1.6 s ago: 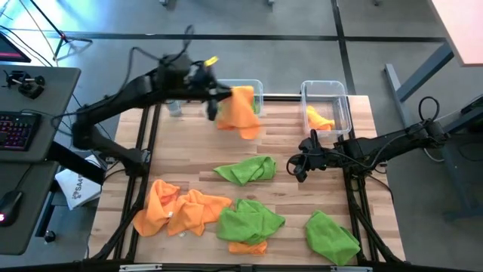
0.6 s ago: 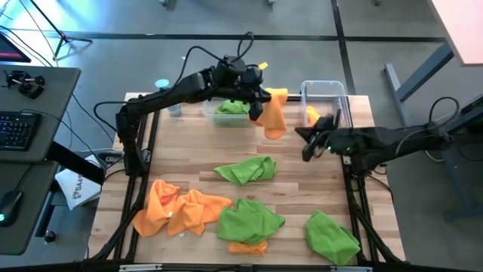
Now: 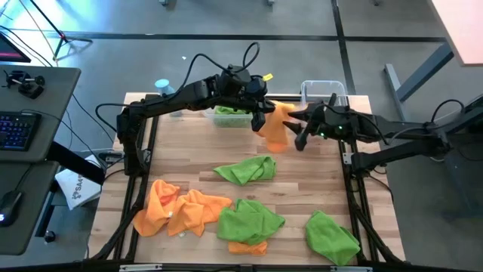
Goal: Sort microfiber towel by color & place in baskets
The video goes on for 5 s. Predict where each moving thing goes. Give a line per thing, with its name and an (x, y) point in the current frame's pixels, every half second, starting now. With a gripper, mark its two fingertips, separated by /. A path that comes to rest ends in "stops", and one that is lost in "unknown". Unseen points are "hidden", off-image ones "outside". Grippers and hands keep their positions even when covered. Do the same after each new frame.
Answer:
orange microfiber towel: (275, 125) (277, 121) (279, 118) (300, 105) (321, 107) (321, 110) (321, 113) (321, 112) stops
robot's left gripper: (277, 107)/(277, 107) (278, 112)/(278, 112) (273, 112)/(273, 114) (253, 108)/(254, 112) (247, 115)/(249, 119) (225, 113)/(227, 117) (215, 117)/(217, 120) (212, 121)/(214, 124) (211, 122)/(213, 125) (210, 138)/(212, 141) (204, 144)/(205, 146)
robot's right gripper: (283, 122)/(288, 114) (269, 120)/(273, 112) (276, 114)/(276, 114) (306, 97)/(306, 97) (329, 96)/(329, 96) (325, 99)/(325, 99) (319, 103)/(319, 103) (319, 102)/(324, 100) (325, 104)/(326, 104) (307, 114)/(307, 114) (279, 139)/(279, 139)

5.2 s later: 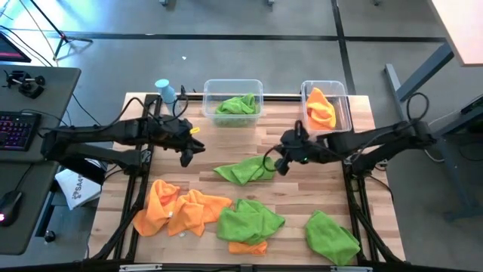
orange microfiber towel: (196, 212) (196, 212) (196, 212) (196, 212) (196, 212) (196, 212) (197, 213) (198, 215) (200, 187) (206, 161) (223, 148)
robot's left gripper: (204, 147)/(205, 150) (204, 155)/(204, 158) (201, 168)/(201, 170) (173, 182)/(173, 182) (170, 189)/(171, 189) (174, 189)/(177, 190) (187, 201)/(189, 204) (194, 209)/(194, 210) (195, 182)/(195, 182) (198, 146)/(198, 146) (224, 133)/(224, 133)
robot's right gripper: (274, 148)/(274, 148) (270, 154)/(270, 154) (275, 159)/(275, 159) (284, 163)/(284, 163) (284, 159)/(284, 159) (283, 159)/(283, 159) (283, 159)/(283, 159) (282, 159)/(282, 159) (282, 159)/(282, 159) (275, 154)/(275, 154) (281, 142)/(281, 142)

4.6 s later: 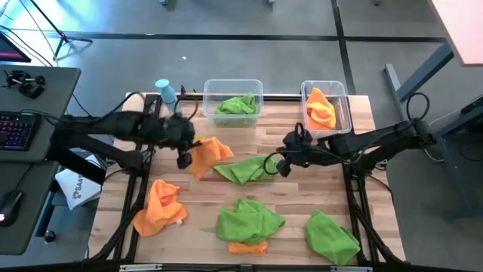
orange microfiber towel: (208, 156) (228, 145) (248, 134) (261, 126) (265, 125) (264, 125) (272, 119) (294, 105) (315, 103) (319, 107) (319, 110)
robot's left gripper: (201, 142)/(201, 142) (230, 130)/(230, 130) (248, 117)/(248, 117) (269, 110)/(269, 110) (273, 113)/(273, 113) (273, 113)/(273, 113) (270, 111)/(271, 112) (260, 108)/(261, 111) (234, 104)/(235, 107) (203, 112)/(205, 115) (201, 120)/(202, 123)
robot's right gripper: (277, 150)/(277, 150) (281, 139)/(281, 139) (281, 126)/(283, 124) (276, 122)/(279, 116) (267, 121)/(270, 114) (263, 118)/(265, 113) (270, 115)/(270, 115) (297, 98)/(297, 98) (335, 87)/(335, 87) (333, 98)/(333, 98) (330, 106)/(330, 106)

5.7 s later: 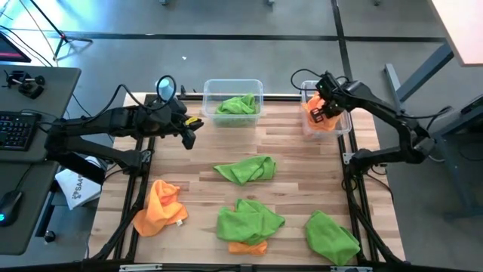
green microfiber towel: (248, 170) (248, 170) (248, 170) (248, 170) (248, 170) (248, 170) (248, 170) (248, 170) (248, 171) (249, 170) (250, 144)
robot's left gripper: (201, 121)/(203, 123) (201, 121)/(203, 123) (201, 121)/(203, 123) (201, 121)/(203, 123) (202, 123)/(203, 126) (203, 132)/(204, 135) (195, 143)/(196, 146) (193, 155)/(193, 158) stops
robot's right gripper: (327, 113)/(327, 113) (328, 120)/(328, 120) (327, 118)/(333, 117) (330, 110)/(332, 110) (315, 123)/(315, 123) (278, 144)/(278, 144) (253, 158)/(253, 158) (249, 166)/(250, 161) (255, 176)/(255, 171) (256, 173)/(256, 173) (252, 144)/(252, 144)

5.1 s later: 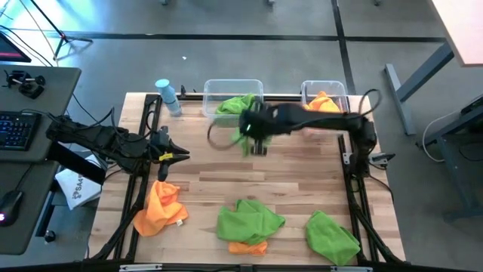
green microfiber towel: (251, 138) (233, 100) stops
robot's left gripper: (189, 153)/(190, 156) (190, 149)/(190, 152) (190, 144)/(190, 147) (191, 144)/(192, 146) (194, 146)/(195, 149) (194, 150)/(195, 153) (196, 154)/(197, 157) (222, 175)/(222, 176) (250, 194)/(250, 198) (245, 211)/(244, 216) (240, 216)/(239, 220)
robot's right gripper: (252, 131)/(252, 131) (237, 86)/(237, 86) (236, 96)/(236, 96) (238, 101)/(239, 97) (251, 97)/(252, 94) (263, 110)/(263, 110) (272, 150)/(272, 150) (295, 171)/(295, 171) (298, 176)/(298, 176) stops

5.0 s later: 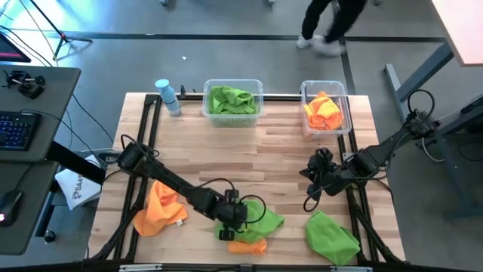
green microfiber towel: (249, 222) (248, 202) (238, 154) (229, 106) (229, 89) (234, 96) (235, 100) stops
robot's left gripper: (240, 216)/(239, 220) (242, 198)/(242, 198) (230, 132)/(230, 132) (218, 70)/(218, 70) (225, 62)/(225, 62) (225, 80)/(225, 80) (237, 99)/(237, 99) (235, 107)/(235, 107) (238, 108)/(238, 108) (238, 106)/(242, 106) (230, 99)/(233, 100)
robot's right gripper: (300, 173)/(300, 173) (300, 173)/(300, 173) (299, 168)/(299, 168) (299, 161)/(299, 161) (299, 155)/(299, 154) stops

